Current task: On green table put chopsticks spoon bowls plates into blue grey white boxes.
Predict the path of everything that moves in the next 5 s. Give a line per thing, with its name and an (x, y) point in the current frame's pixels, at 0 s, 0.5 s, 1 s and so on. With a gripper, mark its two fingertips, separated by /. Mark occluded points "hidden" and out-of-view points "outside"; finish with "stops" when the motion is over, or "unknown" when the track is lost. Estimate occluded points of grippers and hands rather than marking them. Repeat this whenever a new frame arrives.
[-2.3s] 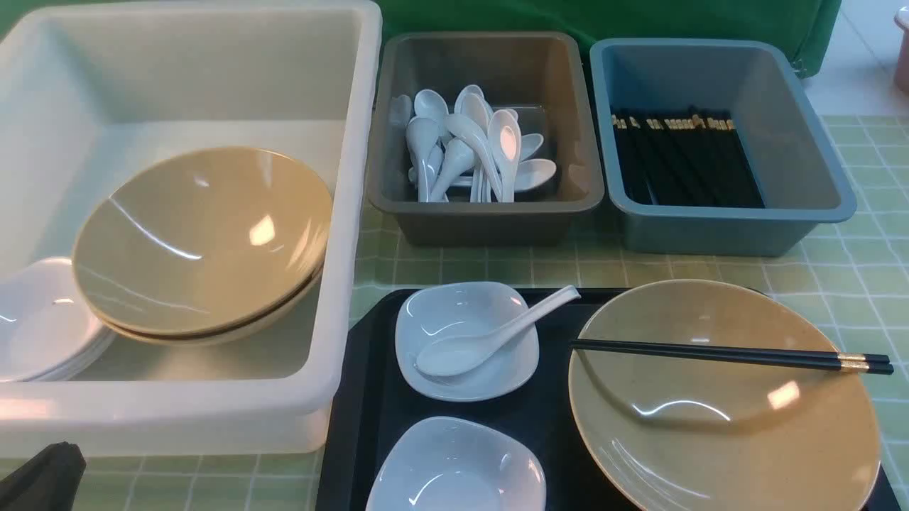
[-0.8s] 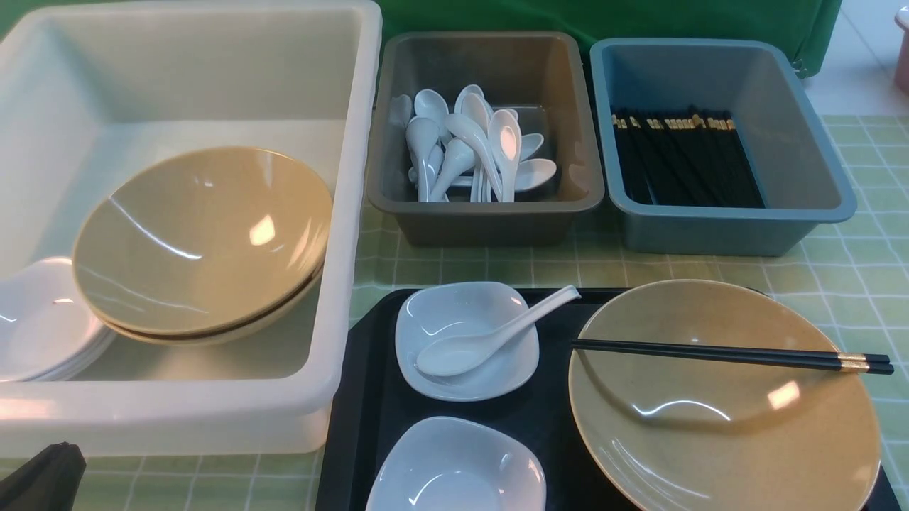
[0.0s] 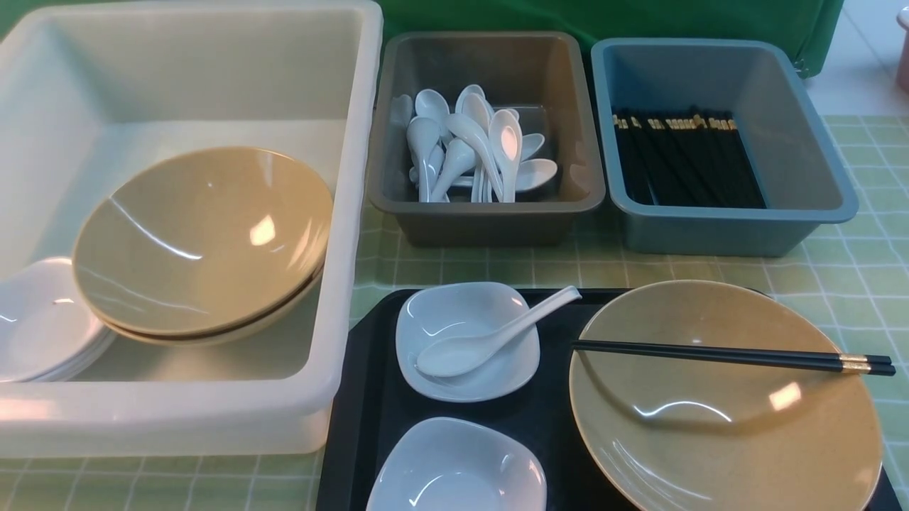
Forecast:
black chopsticks with gold bands: (733, 356) (733, 356) (733, 356) (733, 356) (733, 356) (733, 356) (733, 356) (733, 356) (735, 364) (741, 340) (763, 142)
robot's left gripper: outside outside (128, 195)/(128, 195) (283, 206)/(283, 206) (310, 381)/(310, 381) (314, 353)/(314, 353) (321, 384)/(321, 384) (317, 403)/(318, 403) (310, 424)/(310, 424) stops
robot's right gripper: outside outside outside outside outside outside (844, 267)/(871, 257) (772, 308)/(776, 241) (731, 333)/(730, 307) (731, 319)/(730, 308) (772, 118)/(779, 111)

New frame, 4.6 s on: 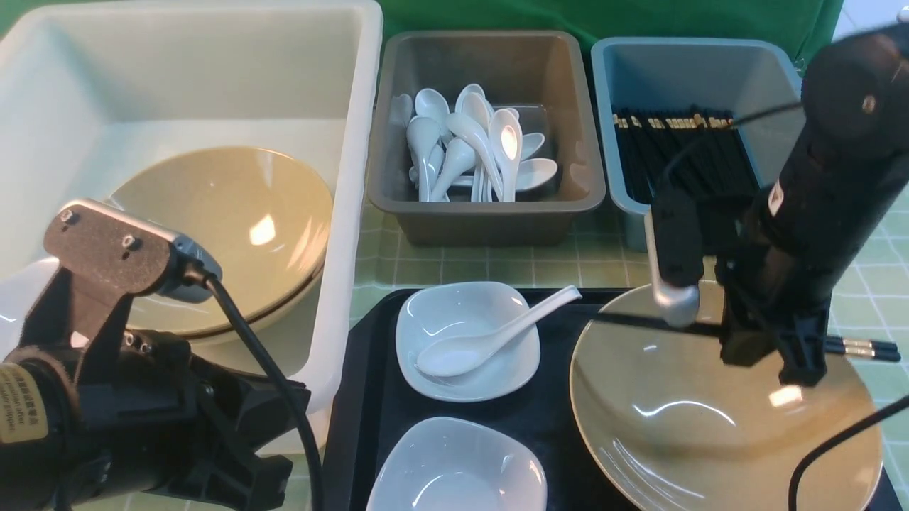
black chopsticks with gold bands: (743, 334) (768, 94) (708, 101) (709, 142) (710, 159) stops
large tan bowl: (724, 403) (724, 403) (724, 403) (724, 403) (724, 403) (724, 403) (724, 403) (716, 403) (616, 354) (278, 102) (131, 202)
robot's left gripper: (310, 424)/(310, 425) (312, 421)/(312, 421) (317, 435)/(317, 435) (324, 443)/(327, 445) (372, 388)/(418, 411) (489, 348)/(546, 377) (568, 352)/(618, 372) (607, 386)/(614, 390) (592, 306)/(594, 307) (180, 51)/(182, 51) (29, 208)/(31, 207)
robot's right gripper: (728, 298)/(728, 287) (777, 56)/(786, 50) (717, 43)/(739, 44) (762, 10)/outside (818, 76)/(891, 43) (875, 225)/(879, 222) outside outside outside (908, 171)/outside (857, 174)/(861, 166)

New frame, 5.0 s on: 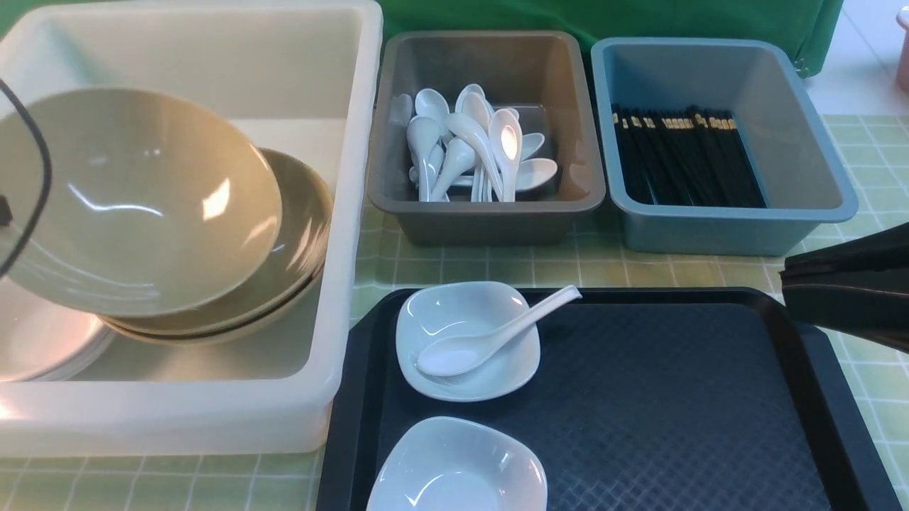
large tan bowl: (131, 202) (173, 227) (188, 229) (197, 230) stops
white soup spoon: (489, 338) (489, 338) (489, 338) (489, 338) (489, 338) (489, 338) (480, 299) (241, 149) (232, 48) (376, 78) (453, 143)
robot's left gripper: (29, 208)/(31, 207) (60, 231)/(92, 217) outside/(64, 187) (387, 163)/(423, 206) (544, 293)/(565, 347) (565, 293)/(589, 335) (573, 313)/(577, 321) (458, 15)/(465, 23) outside outside (500, 58)/(519, 56)
robot's right gripper: (857, 174)/(861, 166) (857, 174)/(861, 165) (856, 176)/(862, 164) (854, 188)/(862, 175) (868, 213)/(877, 200) (866, 220)/(877, 206) (866, 219)/(878, 203) (866, 220)/(878, 202) (865, 218)/(879, 199) (864, 221)/(878, 201) (862, 226)/(877, 204)

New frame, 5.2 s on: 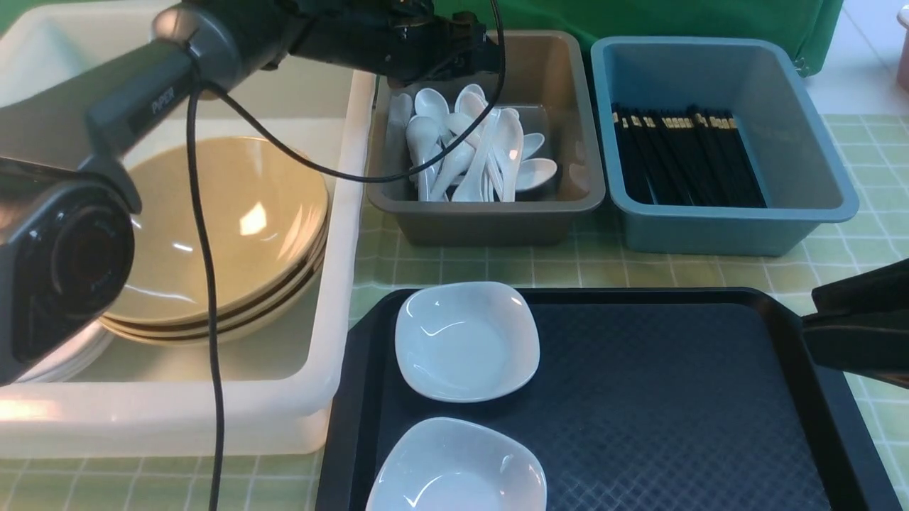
small white dish: (467, 341) (467, 341) (467, 341) (467, 338) (483, 324) (512, 273) (495, 182) (66, 147) (10, 248) (5, 295) (13, 299)
robot's left gripper: (489, 71)/(527, 68) (505, 90)/(556, 111) (530, 300)/(571, 334) (507, 357)/(555, 377) (538, 371)/(556, 380) (595, 314)/(596, 314) (565, 197)/(566, 198) (125, 85)/(128, 85) outside (47, 263)/(50, 263) (31, 267)/(84, 255)
robot's right gripper: (862, 226)/(878, 203) (860, 240)/(876, 214) (859, 241)/(877, 213) (858, 243)/(877, 213) (858, 243)/(877, 212) (858, 244)/(878, 211) (859, 233)/(880, 201) (861, 207)/(883, 176) (811, 238)/(825, 191) (809, 257)/(820, 209) (809, 258)/(820, 209)

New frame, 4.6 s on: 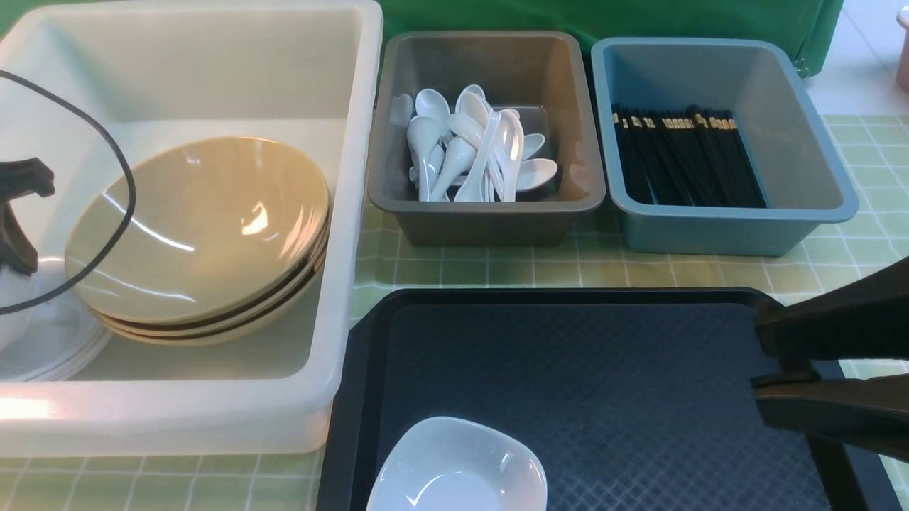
small white dish: (6, 301) (16, 299) (20, 295) (20, 290) (22, 300) (24, 310) stops
small white dish: (457, 476) (457, 476) (457, 476) (457, 476) (457, 476) (457, 476) (457, 476) (457, 476) (464, 483) (503, 420) (310, 372)
robot's left gripper: (45, 264)/(51, 262) (17, 259)/(87, 245) outside/(63, 110) (68, 261)/(69, 260) (80, 285)/(80, 285) (95, 207)/(95, 207) (402, 336)/(413, 342) (432, 401)/(461, 457) (432, 468)/(454, 497) (474, 411)/(475, 412) (314, 143)/(316, 143)
robot's right gripper: (809, 258)/(820, 209) (809, 258)/(820, 209) (808, 258)/(820, 209) (807, 282)/(816, 232) (807, 282)/(816, 233) (807, 283)/(816, 233) (806, 299)/(814, 248) (807, 344)/(811, 291) (808, 358)/(811, 305) (808, 358)/(811, 305) (809, 365)/(811, 312)

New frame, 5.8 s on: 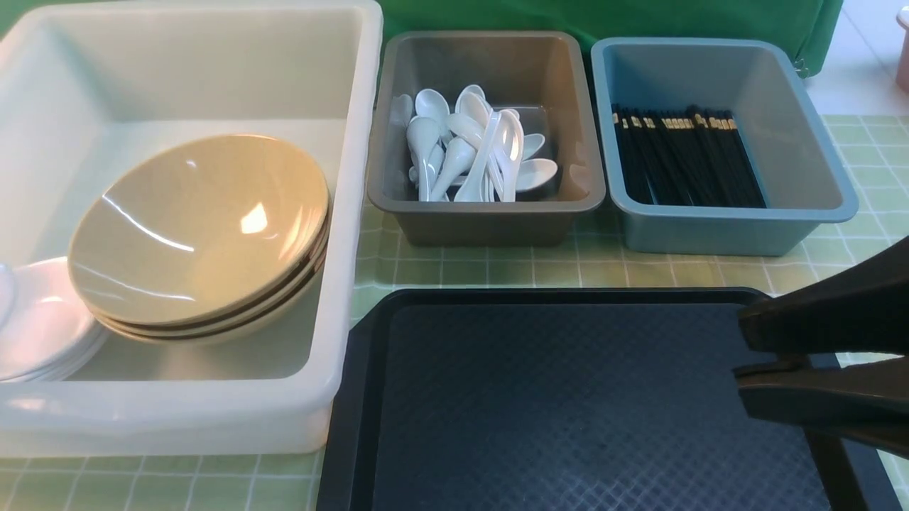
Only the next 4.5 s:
small white dish: (1, 295) (18, 298) (22, 307) stops
robot's left gripper: outside outside outside outside/(68, 69) (281, 275)/(283, 276) (189, 485)/(189, 485) outside outside (65, 382)/(65, 382) (105, 467)/(105, 467)
robot's right gripper: (792, 252)/(804, 206) (790, 252)/(802, 206) (790, 252)/(802, 206) (825, 167)/(849, 132) outside outside outside outside stops

